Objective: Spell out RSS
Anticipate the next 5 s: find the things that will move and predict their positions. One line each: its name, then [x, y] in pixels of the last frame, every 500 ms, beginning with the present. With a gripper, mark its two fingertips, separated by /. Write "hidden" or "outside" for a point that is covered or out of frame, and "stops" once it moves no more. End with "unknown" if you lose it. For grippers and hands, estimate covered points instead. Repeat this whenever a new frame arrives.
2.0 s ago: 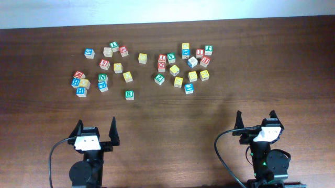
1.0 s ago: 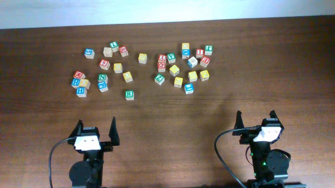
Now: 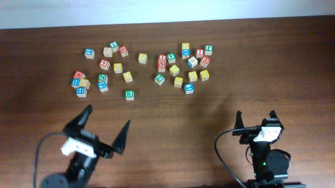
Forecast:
green R block: [129, 95] [129, 95] [129, 95] [129, 95] [129, 95] [129, 95] hidden [129, 97] [136, 106] [143, 116] [143, 117]
robot's left gripper: [93, 105]/[126, 118] [91, 83]/[122, 88] [95, 80]/[123, 78] [114, 93]/[137, 91] [120, 95]/[138, 93] [122, 98]/[134, 96] [126, 98]/[133, 97] [127, 100]/[132, 100] [134, 109]/[139, 109] [140, 119]/[146, 119] [138, 120]/[148, 120]

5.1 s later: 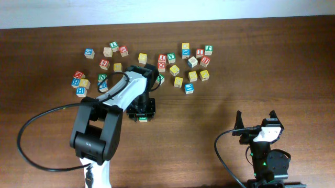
yellow S block: [143, 58] [143, 58] [143, 58] hidden hidden hidden hidden hidden [146, 85] [163, 111] [162, 121]
robot's left gripper: [137, 120]/[148, 120] [129, 88]/[145, 85] [121, 31]/[146, 34] [133, 52]/[149, 55] [136, 55]/[150, 56] [137, 57]/[148, 58] [139, 57]/[145, 58] [137, 59]/[142, 60] [140, 76]/[145, 76] [170, 116]/[175, 117] [162, 120]/[166, 121]

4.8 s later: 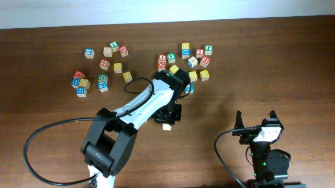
yellow S block: [167, 125] [155, 115] stops
robot's left gripper: [165, 124]/[170, 124] [154, 114]/[158, 114] [152, 113]/[157, 113] [148, 117]/[158, 117] [152, 107]/[162, 106] [100, 75]/[125, 65] [55, 90]/[78, 73] stops
robot's right gripper: [239, 112]/[267, 112] [239, 112]/[267, 112] [239, 112]/[267, 112] [239, 112]/[267, 112] [239, 112]/[267, 112] [239, 112]/[267, 112] [227, 125]/[245, 107] [223, 80]/[246, 74] [181, 78]/[203, 76] [185, 73]/[199, 72] [185, 74]/[199, 73]

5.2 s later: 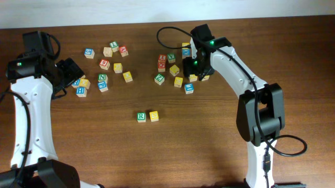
yellow S block: [193, 76] [193, 76] [193, 76] [193, 76] [193, 76] hidden hidden [204, 82] [183, 102] hidden hidden
robot's right gripper: [184, 73]/[198, 72] [183, 79]/[197, 77] [186, 77]/[199, 76] [186, 78]/[198, 76] [186, 78]/[197, 76] [189, 77]/[194, 76] [192, 81]/[196, 80] [199, 81]/[204, 81] [177, 105]/[182, 104] [164, 115]/[169, 114] [164, 114]/[169, 114]

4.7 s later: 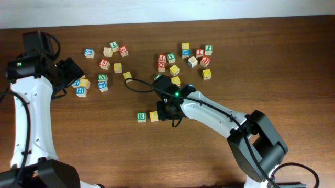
robot's left gripper: [54, 91]/[77, 74] [54, 91]/[77, 74] [54, 91]/[77, 74] [54, 91]/[77, 74] [89, 103]/[104, 93] [124, 111]/[124, 111] [129, 117]/[129, 117] [133, 118]/[133, 118] [135, 118]/[135, 118] [140, 119]/[140, 119] [140, 118]/[140, 118]
robot's right gripper: [164, 114]/[169, 114] [161, 119]/[167, 118] [162, 113]/[172, 112] [197, 99]/[202, 99] [187, 109]/[189, 109] [184, 109]/[184, 109] [178, 114]/[178, 114] [173, 118]/[173, 118] [169, 119]/[169, 119] stops

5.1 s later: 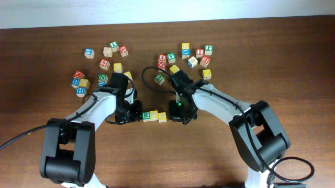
robot's left gripper: [140, 118]/[140, 118] [136, 118]/[143, 116] [135, 119]/[141, 118] [117, 119]/[137, 110] [114, 119]/[133, 109] [114, 119]/[133, 109] [114, 119]/[133, 109] [116, 120]/[127, 114] [129, 121]/[129, 121] stops
robot's right gripper: [174, 120]/[174, 120] [171, 121]/[173, 121] [172, 124]/[172, 124] [168, 125]/[168, 125] [167, 125]/[167, 125] [167, 123]/[167, 123] [166, 122]/[166, 122] [167, 122]/[167, 122] [179, 118]/[179, 118] [169, 121]/[169, 121] [167, 121]/[167, 121]

